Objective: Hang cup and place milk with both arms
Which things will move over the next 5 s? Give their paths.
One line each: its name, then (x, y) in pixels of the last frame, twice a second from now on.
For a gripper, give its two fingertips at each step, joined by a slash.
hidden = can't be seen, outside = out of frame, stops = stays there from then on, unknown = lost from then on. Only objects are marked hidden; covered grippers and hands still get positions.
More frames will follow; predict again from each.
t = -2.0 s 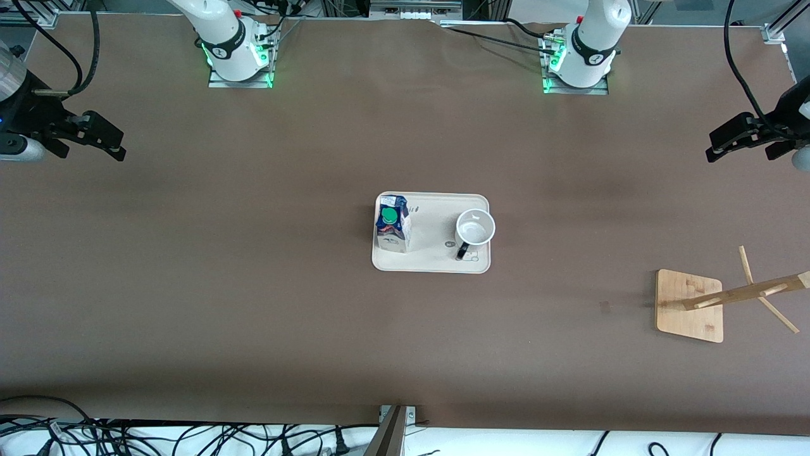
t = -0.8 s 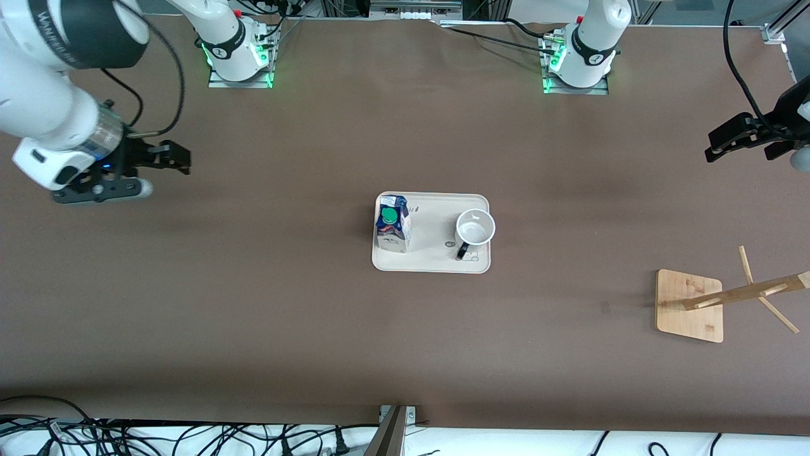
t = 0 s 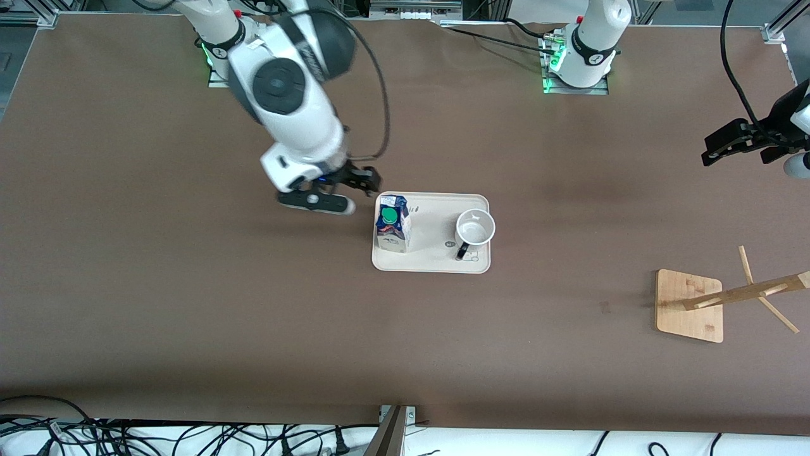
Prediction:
blue and white milk carton: (392, 224) (392, 224) (390, 226) (387, 227) (338, 237) (255, 242) (221, 241) stops
robot's left gripper: (705, 161)/(760, 159) (698, 168)/(752, 167) (679, 184)/(729, 184) (689, 208)/(729, 204) (671, 207)/(716, 205) (615, 208)/(659, 212) (561, 223)/(602, 230) (504, 231)/(540, 242) (471, 223)/(505, 237) (458, 219)/(491, 233) (443, 207)/(476, 218)
robot's right gripper: (325, 186)/(366, 192) (366, 202)/(403, 210) (372, 201)/(408, 208) (378, 206)/(399, 211) (329, 216)/(352, 218) (214, 231)/(238, 230) (185, 227)/(208, 226) (193, 229)/(216, 228) (189, 229)/(218, 228) (181, 229)/(217, 229) (154, 227)/(198, 227)

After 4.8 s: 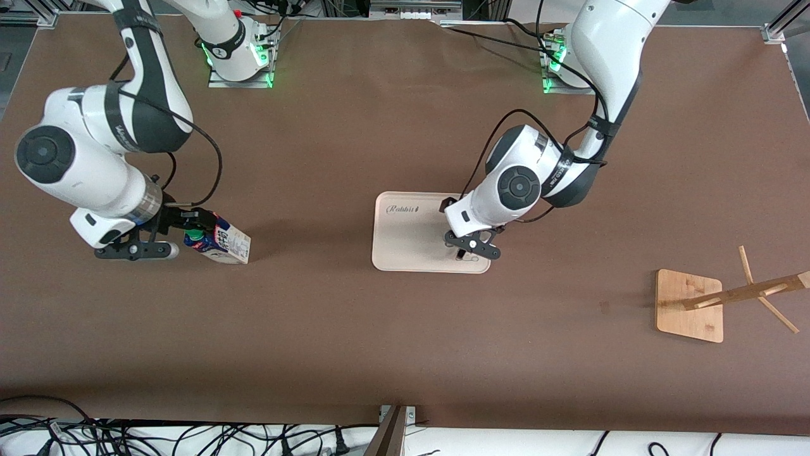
white smiley cup with black handle: (475, 231) (475, 231) (475, 231) (475, 231) (474, 232) (472, 237) (485, 246) (576, 273) (671, 295) (691, 297) (711, 290)
robot's left gripper: (449, 214)/(481, 226) (446, 199)/(478, 211) (446, 203)/(478, 215) (444, 209)/(475, 221) (452, 214)/(465, 219) (459, 220)/(462, 221) (466, 228)/(468, 229) (548, 251)/(551, 252) (649, 278)/(653, 278) (675, 279)/(678, 279) (696, 274)/(699, 274)
robot's right gripper: (167, 230)/(208, 230) (134, 212)/(181, 211) (111, 186)/(160, 185) (102, 158)/(152, 154) (97, 157)/(147, 153) (90, 160)/(142, 157) (89, 162)/(140, 159) stops

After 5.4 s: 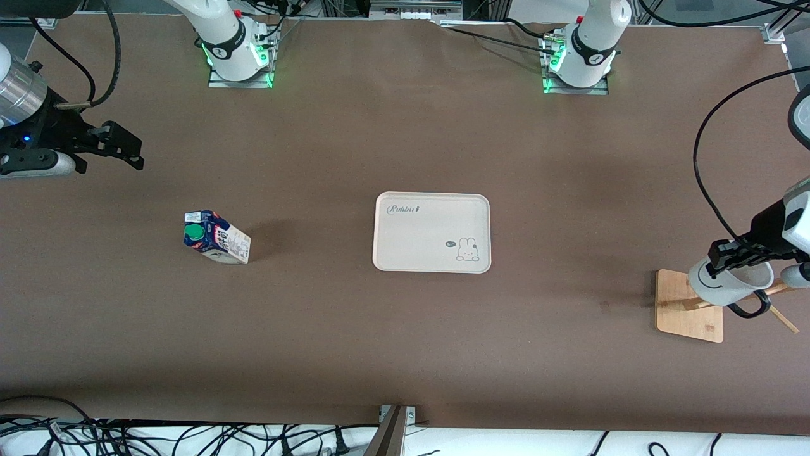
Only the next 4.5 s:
white smiley cup with black handle: (729, 284) (739, 280) (748, 278) (748, 283) (743, 291) (744, 297) (746, 302) (745, 300) (744, 297) (742, 293)
robot's left gripper: (710, 271)/(713, 271) (718, 269)/(721, 269) (732, 268)/(734, 268) (735, 266)/(738, 266) (717, 261)/(742, 263) (707, 235)/(748, 242) (720, 190)/(768, 197) (727, 173)/(777, 179) (709, 164)/(761, 173) (706, 162)/(759, 171)

